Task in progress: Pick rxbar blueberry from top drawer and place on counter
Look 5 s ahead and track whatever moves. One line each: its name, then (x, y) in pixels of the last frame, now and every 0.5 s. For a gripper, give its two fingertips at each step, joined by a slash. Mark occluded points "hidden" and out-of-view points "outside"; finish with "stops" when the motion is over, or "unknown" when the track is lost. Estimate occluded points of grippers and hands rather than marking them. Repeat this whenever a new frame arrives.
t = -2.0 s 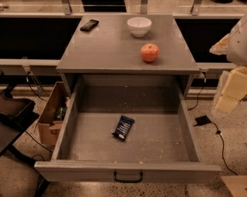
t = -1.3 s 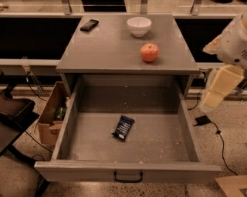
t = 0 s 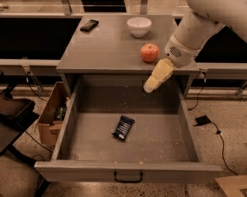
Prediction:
robot gripper with yellowish fingers: (147, 90)/(181, 65) (144, 97)/(187, 83) (137, 99)/(182, 89) (128, 105)/(173, 104) (127, 110)/(170, 117) (117, 113)/(160, 119) (104, 115)/(147, 118) (100, 120)/(143, 123) (101, 121)/(144, 125) (100, 122)/(142, 127) (100, 126)/(140, 130)

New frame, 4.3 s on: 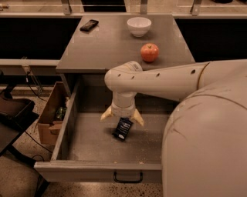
dark blue rxbar blueberry bar: (123, 128) (123, 128) (123, 128) (123, 128) (123, 128) (123, 129) (123, 129) (119, 127) (111, 116) (98, 92) (79, 64)
robot gripper with yellowish fingers: (101, 120)/(143, 126) (100, 124)/(141, 129) (99, 128)/(139, 133) (98, 131)/(137, 135) (98, 131)/(138, 135) (103, 133)/(135, 135) (115, 133)/(130, 134) (111, 132)/(127, 132) (101, 122)/(119, 120) (87, 100)/(107, 95) (69, 75)/(89, 67)

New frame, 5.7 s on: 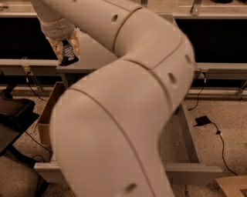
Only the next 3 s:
dark blue rxbar blueberry bar: (68, 52) (75, 38) (93, 34) (107, 40) (110, 48) (111, 52) (112, 54)
robot gripper with yellowish fingers: (61, 61)/(77, 55) (67, 44)/(83, 41) (86, 38)/(101, 39) (103, 40)/(115, 43) (112, 43)/(118, 44) (105, 42)/(123, 46) (94, 35)/(133, 47)

